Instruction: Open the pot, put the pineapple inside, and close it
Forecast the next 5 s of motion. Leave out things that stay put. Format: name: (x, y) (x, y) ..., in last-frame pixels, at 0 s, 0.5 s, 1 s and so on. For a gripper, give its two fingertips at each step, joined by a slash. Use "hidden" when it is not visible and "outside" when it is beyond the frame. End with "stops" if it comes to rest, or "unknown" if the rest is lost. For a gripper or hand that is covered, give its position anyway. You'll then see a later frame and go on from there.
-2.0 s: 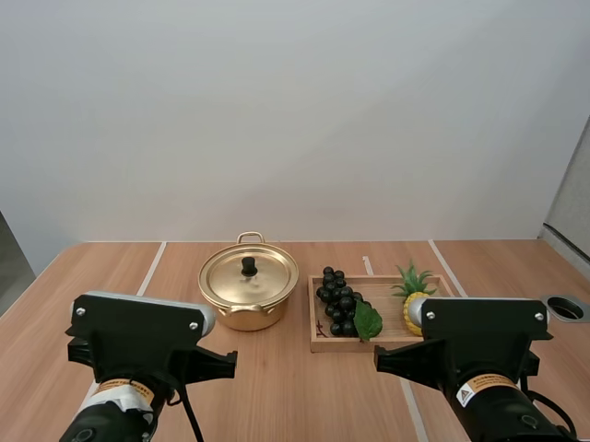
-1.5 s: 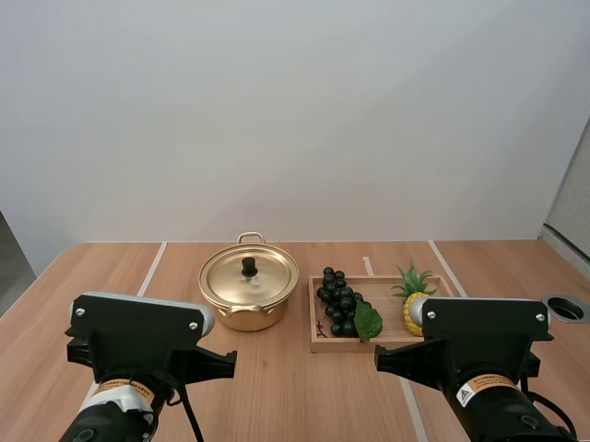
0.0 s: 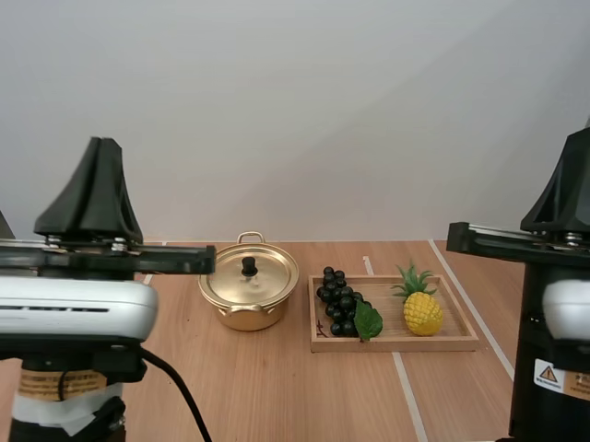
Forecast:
robot's left gripper: (105, 149)/(105, 149) outside outside (173, 7)/(173, 7) (230, 165)/(230, 165) (237, 208)/(238, 208) (224, 233)/(258, 241) (236, 256)/(268, 262) (234, 261)/(266, 271) (236, 264)/(266, 274) (246, 269)/(259, 273)
robot's right gripper: (588, 135)/(588, 135) outside outside (492, 100)/(492, 100) (475, 157)/(475, 157) (462, 210)/(462, 210) (460, 220)/(460, 220) (460, 220)/(460, 220) (450, 232)/(450, 232) (444, 231)/(444, 231) (444, 231)/(444, 231)

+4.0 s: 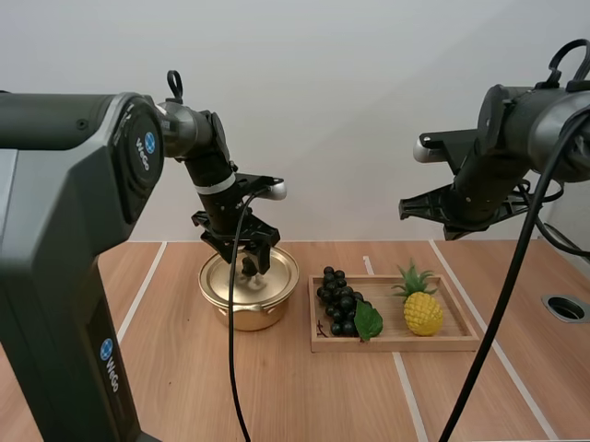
gold pot lid with black knob: (249, 274) (250, 273) (251, 271) (252, 269) (246, 160) (235, 85) (231, 69) (230, 73) (229, 77) stops
robot's left gripper: (234, 261)/(266, 271) (236, 264)/(266, 274) (246, 269)/(259, 273) (251, 257)/(263, 260) (242, 144)/(256, 150) (224, 57)/(243, 67) (223, 57)/(241, 68) (220, 58)/(239, 70) (220, 60)/(239, 72) stops
robot's right gripper: (450, 232)/(450, 232) (444, 231)/(444, 231) (444, 231)/(444, 231) (446, 219)/(447, 219) (445, 210)/(445, 210) (435, 240)/(435, 240) (401, 241)/(444, 241) (397, 261)/(441, 260) (398, 278)/(442, 277) (401, 312)/(444, 309) (399, 321)/(441, 318)

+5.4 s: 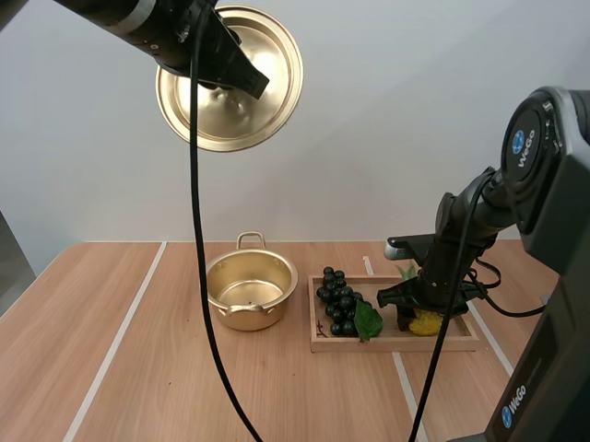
yellow toy pineapple: (420, 303) (430, 238) (409, 117) (339, 143) (264, 209) (251, 245) (253, 274) (253, 277) (253, 280) (252, 283) (251, 286)
robot's left gripper: (221, 63)/(239, 74) (221, 63)/(239, 74) (221, 63)/(239, 74) outside outside outside outside outside outside stops
robot's right gripper: (402, 326)/(438, 323) (412, 287)/(447, 281) (399, 128)/(438, 121) (320, 170)/(353, 162) (247, 234)/(276, 221) (240, 286)/(266, 273) (242, 303)/(267, 290) (244, 314)/(269, 301) (247, 315)/(272, 301) (245, 316)/(273, 300) (244, 298)/(272, 281)

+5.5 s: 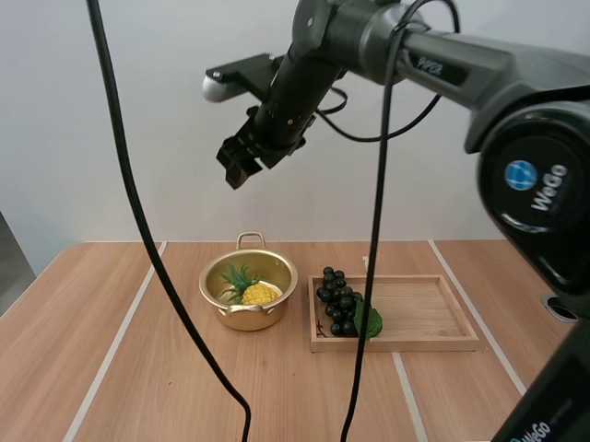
gold pot lid with black knob: hidden hidden hidden (195, 26) (222, 157) (232, 215) (241, 263) (242, 267) (244, 271) stops
robot's left gripper: outside outside outside outside (217, 146)/(234, 152) (234, 226)/(247, 231) (238, 255)/(250, 260) (238, 262)/(250, 267) (246, 262)/(257, 266) (247, 261)/(258, 266) (238, 257)/(268, 270)
robot's right gripper: (233, 182)/(267, 164) (372, 64)/(423, 53) (444, 60)/(489, 57) (455, 157)/(456, 157) (453, 210)/(453, 210) (452, 221)/(452, 221) stops

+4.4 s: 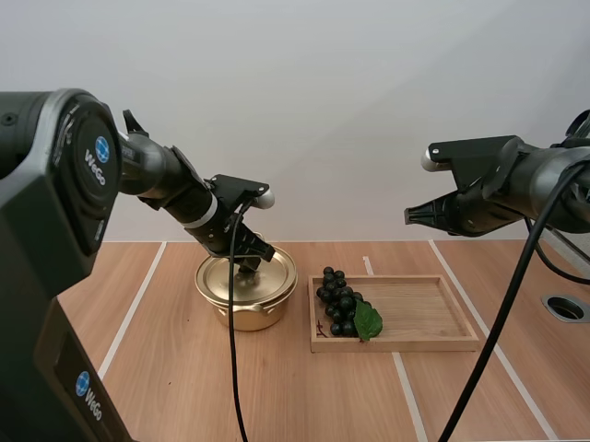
robot's left gripper: (246, 261)/(258, 266) (238, 257)/(268, 269) (236, 233)/(268, 247) (231, 137)/(249, 146) (199, 85)/(199, 85) (104, 32)/(105, 32) (74, 108)/(74, 109) (145, 214)/(145, 214) (168, 283)/(168, 283) (174, 317)/(174, 317) (174, 317)/(174, 317)
robot's right gripper: (452, 222)/(453, 222) (452, 222)/(453, 222) (452, 222)/(453, 222) (460, 210)/(460, 210) (488, 129)/(488, 129) (475, 100)/(475, 99) (451, 131)/(451, 131) (446, 190)/(447, 190) (425, 264)/(425, 264) (415, 316)/(415, 316) (415, 327)/(415, 327)

